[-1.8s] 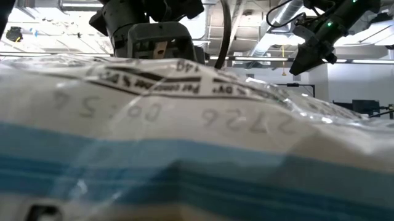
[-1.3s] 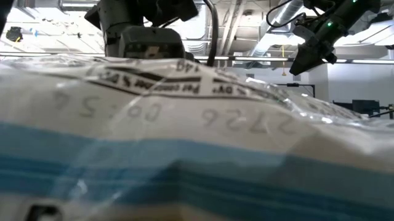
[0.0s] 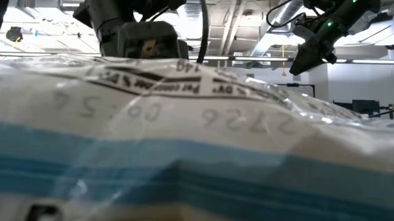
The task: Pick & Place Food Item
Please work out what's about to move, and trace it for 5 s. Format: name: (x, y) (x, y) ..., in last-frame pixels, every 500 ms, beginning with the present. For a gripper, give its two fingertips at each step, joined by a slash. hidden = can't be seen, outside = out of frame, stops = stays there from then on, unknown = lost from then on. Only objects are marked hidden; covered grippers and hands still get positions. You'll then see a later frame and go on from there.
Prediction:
robot's left gripper: (164, 135)/(164, 135) (144, 150)/(144, 150) (118, 136)/(118, 136) (159, 84)/(159, 84) (169, 91)/(169, 91) (176, 97)/(176, 97) (156, 120)/(156, 120) (143, 125)/(143, 125) (142, 127)/(153, 123) (140, 133)/(152, 131) (138, 141)/(150, 139)

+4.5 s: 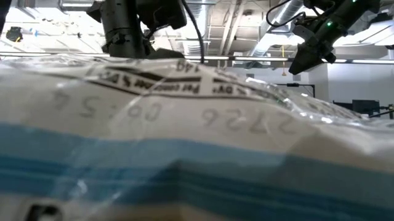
robot's left gripper: (140, 133)/(152, 131) (138, 141)/(150, 139) (137, 142)/(149, 139) (137, 147)/(149, 145) (129, 151)/(142, 149) (114, 153)/(122, 152) (104, 153)/(109, 154) (107, 153)/(111, 153) (108, 152)/(111, 153) stops

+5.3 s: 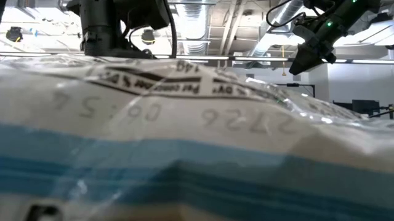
robot's left gripper: (117, 136)/(117, 136) (113, 103)/(113, 103) (87, 88)/(87, 88) (82, 89)/(81, 89) (82, 97)/(82, 97) (91, 97)/(91, 97) (85, 105)/(84, 105) (82, 114)/(82, 114) (82, 115)/(79, 116) stops

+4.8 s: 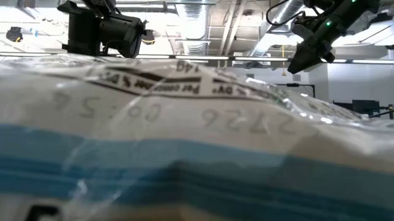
robot's left gripper: (83, 114)/(78, 116) (84, 114)/(77, 117) (86, 113)/(75, 118) (85, 113)/(75, 117) (97, 106)/(90, 110) (93, 111)/(92, 111) (144, 72)/(145, 61) outside outside (124, 53)/(118, 27) (78, 127)/(73, 108)

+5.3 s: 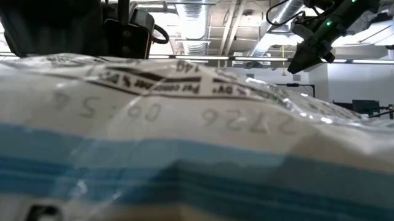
Maruchan ramen packet: (166, 144) (166, 144) (176, 144) (184, 143) (187, 141) (181, 144) (176, 147) (174, 150) (184, 136) (201, 110) (217, 88)
robot's left gripper: (69, 141)/(60, 111) (73, 143)/(62, 99) (66, 175)/(52, 132) (62, 163)/(46, 113) (65, 154)/(56, 128) (83, 146)/(81, 137) (87, 141)/(87, 140) (98, 140)/(98, 140) (128, 93)/(128, 93) (183, 14)/(183, 14) (205, 34)/(205, 34)

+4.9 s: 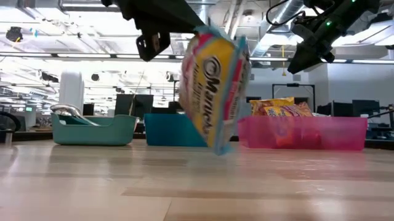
Maruchan ramen packet: (215, 90) (224, 83) (233, 75) (234, 72) (230, 74) (228, 73) (227, 73) (227, 72) (228, 73) stops
robot's left gripper: (201, 29)/(201, 29) (219, 38)/(219, 38) (229, 33)/(229, 33) (230, 37)/(230, 37) (226, 42)/(226, 42) stops
robot's right gripper: (289, 71)/(291, 73) (288, 71)/(291, 72) (281, 59)/(282, 61) (277, 41)/(277, 44) (277, 28)/(277, 29) (271, 39)/(271, 40) (260, 43)/(261, 44) (253, 55)/(255, 56) stops

